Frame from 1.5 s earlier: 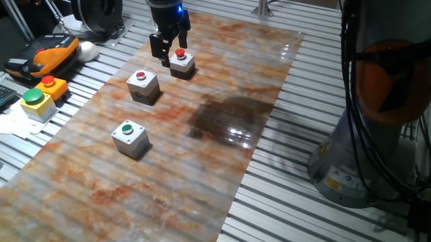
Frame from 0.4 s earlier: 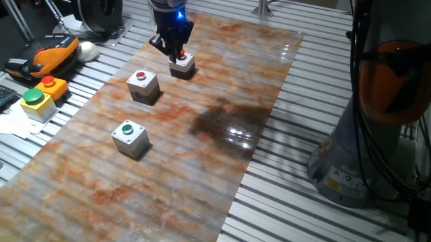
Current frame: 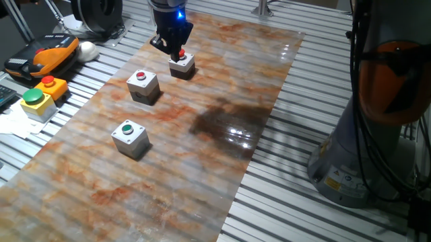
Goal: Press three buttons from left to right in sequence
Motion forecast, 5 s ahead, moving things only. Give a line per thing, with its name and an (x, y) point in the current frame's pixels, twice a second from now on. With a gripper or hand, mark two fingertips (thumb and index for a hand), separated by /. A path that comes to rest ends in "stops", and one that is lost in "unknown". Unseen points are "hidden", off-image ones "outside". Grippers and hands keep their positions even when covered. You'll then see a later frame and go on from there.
gripper: (175, 60)/(175, 60) (176, 59)/(176, 59) (183, 59)/(183, 59) (198, 58)/(198, 58) (211, 54)/(211, 54) stops

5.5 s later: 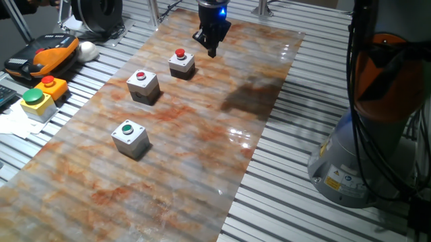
gripper: (212, 56)/(212, 56) (212, 56)/(212, 56) (212, 56)/(212, 56) (213, 54)/(213, 54) (213, 50)/(213, 50) (206, 42)/(206, 42) (199, 37)/(199, 37) stops

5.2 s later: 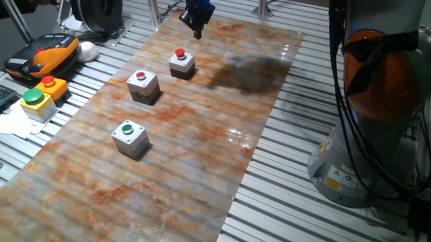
operator's hand: (55, 2)/(59, 3) (54, 2)/(59, 4) (53, 1)/(57, 2) (50, 1)/(55, 2) (49, 1)/(54, 2) (48, 2)/(54, 3) (48, 2)/(53, 4) (46, 3)/(53, 6) stops
gripper: (197, 38)/(197, 38) (197, 38)/(197, 38) (193, 34)/(193, 34) (188, 31)/(188, 31) (185, 31)/(185, 31) (181, 33)/(181, 33) (180, 36)/(180, 36) (177, 39)/(177, 39) (177, 43)/(177, 43) (177, 46)/(177, 46) (179, 47)/(179, 47)

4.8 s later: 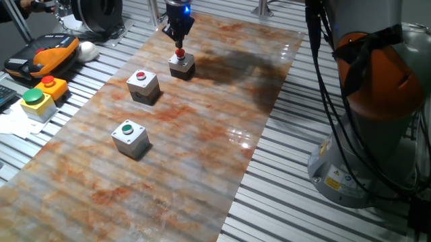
operator's hand: (44, 5)/(54, 9) (44, 5)/(54, 9) (45, 5)/(54, 10) (45, 5)/(55, 10) (45, 5)/(55, 11) (44, 6)/(55, 11) (44, 6)/(55, 12) (44, 5)/(54, 10) (42, 3)/(50, 7) (38, 5)/(47, 9) (34, 7)/(43, 11)
gripper: (179, 47)/(179, 47) (179, 48)/(179, 48) (179, 48)/(179, 48) (180, 49)/(180, 49) (180, 50)/(180, 50) (180, 50)/(180, 50) (180, 53)/(180, 53) (180, 47)/(180, 47) (175, 41)/(175, 41) (166, 45)/(166, 45) (156, 53)/(156, 53)

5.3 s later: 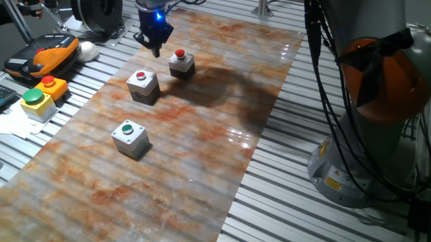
operator's hand: (32, 8)/(40, 13) (32, 10)/(39, 15) (31, 11)/(37, 16) (29, 11)/(35, 17) (29, 11)/(35, 17) (29, 12)/(35, 17) (28, 13)/(34, 19) (28, 14)/(34, 20) stops
gripper: (156, 55)/(156, 55) (154, 57)/(154, 57) (150, 61)/(150, 61) (147, 66)/(154, 63) (144, 68)/(158, 61) (142, 65)/(155, 59) (140, 68)/(153, 62) (140, 70)/(153, 64) (141, 71)/(153, 65) stops

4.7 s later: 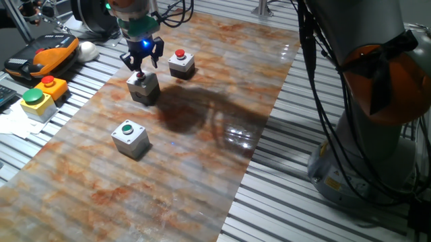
gripper: (141, 73)/(154, 67) (142, 75)/(154, 68) (142, 75)/(155, 68) (141, 72)/(154, 66) (133, 58)/(147, 53) (128, 64)/(143, 58) (132, 68)/(140, 64) (137, 67)/(137, 67) (135, 72)/(141, 69) (137, 78)/(146, 75) (142, 78)/(145, 77)

